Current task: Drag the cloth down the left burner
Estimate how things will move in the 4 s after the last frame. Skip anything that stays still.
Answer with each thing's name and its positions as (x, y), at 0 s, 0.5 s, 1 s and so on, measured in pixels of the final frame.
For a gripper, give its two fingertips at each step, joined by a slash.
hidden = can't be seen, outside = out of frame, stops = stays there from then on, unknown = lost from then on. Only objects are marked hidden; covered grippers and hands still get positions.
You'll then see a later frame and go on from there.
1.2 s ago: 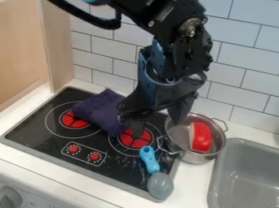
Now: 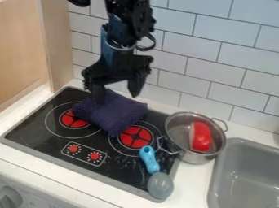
purple cloth: (111, 111) (111, 111) (111, 111) (110, 109) (98, 112) (75, 121) (51, 130) (32, 137) (32, 137)
robot gripper: (100, 104)/(134, 97) (98, 110)/(129, 102) (95, 115)/(125, 107) (93, 117)/(123, 109) (81, 122)/(111, 112) (57, 132)/(88, 120) (30, 145)/(63, 129) (8, 151)/(44, 133) (5, 135)/(44, 116)

